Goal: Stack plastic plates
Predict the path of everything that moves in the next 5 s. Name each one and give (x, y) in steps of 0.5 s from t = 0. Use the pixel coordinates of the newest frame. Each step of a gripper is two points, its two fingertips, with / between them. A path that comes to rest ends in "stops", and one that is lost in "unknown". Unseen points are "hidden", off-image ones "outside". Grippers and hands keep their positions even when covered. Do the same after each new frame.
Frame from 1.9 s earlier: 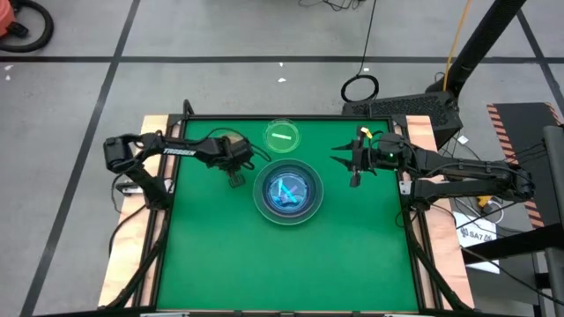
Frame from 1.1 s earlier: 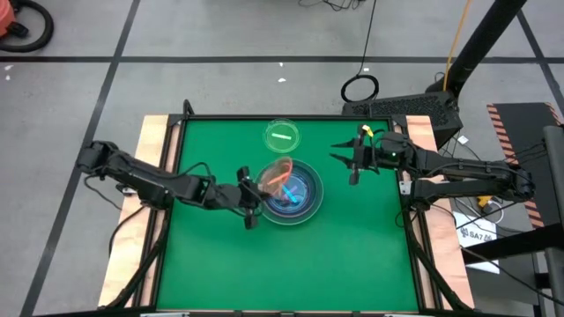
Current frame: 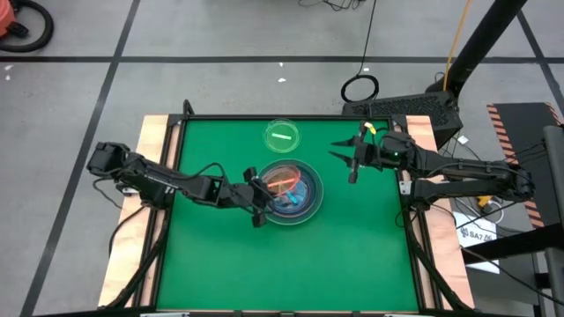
translucent green plate: (282, 136) (282, 136) (282, 136) (282, 136) (282, 136) (280, 137) (279, 138) (277, 139) (274, 141) (274, 144) (274, 140)
robot's left gripper: (277, 195)/(277, 197) (276, 191)/(277, 197) (255, 165)/(257, 172) (241, 148)/(243, 155) (227, 141)/(229, 147) stops
robot's right gripper: (329, 150)/(330, 143) (329, 152)/(331, 145) (313, 139)/(316, 133) (296, 122)/(299, 119) (299, 128)/(304, 125) (298, 128)/(303, 126) (294, 135)/(299, 134) (294, 134)/(298, 132) (291, 135)/(295, 133) (288, 136)/(289, 136) (286, 130)/(286, 130)

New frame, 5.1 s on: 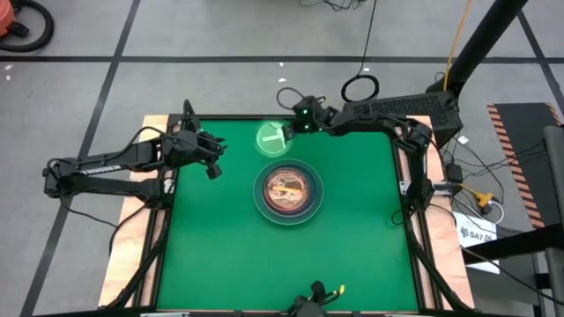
translucent green plate: (274, 138) (281, 167) (284, 177) (288, 187) stops
robot's left gripper: (225, 140)/(228, 146) (225, 140)/(228, 146) (226, 139)/(229, 144) (233, 151)/(235, 157) (249, 175)/(250, 181) (239, 175)/(240, 181) (223, 164)/(225, 170) (221, 168)/(223, 174) (215, 163)/(217, 169) (220, 166)/(222, 172) (223, 172)/(224, 177)
robot's right gripper: (286, 126)/(286, 126) (284, 143)/(284, 143) (292, 165)/(292, 165) (289, 167)/(291, 162) (291, 187)/(291, 182) (315, 186)/(315, 180) (334, 181)/(335, 175) (342, 176)/(344, 171) (348, 171)/(349, 166) stops

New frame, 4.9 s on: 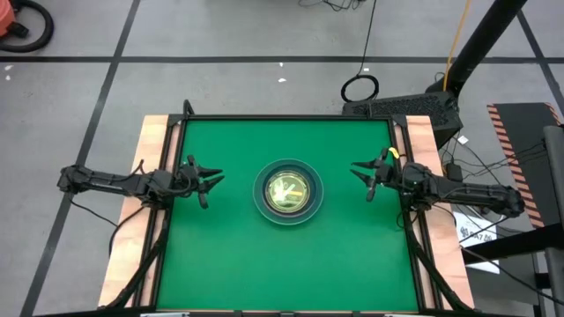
robot's left gripper: (223, 172)/(224, 177) (222, 170)/(224, 175) (222, 170)/(224, 175) (222, 170)/(224, 175) (222, 170)/(224, 175) (222, 170)/(224, 175) (222, 170)/(224, 175) (215, 162)/(217, 168) stops

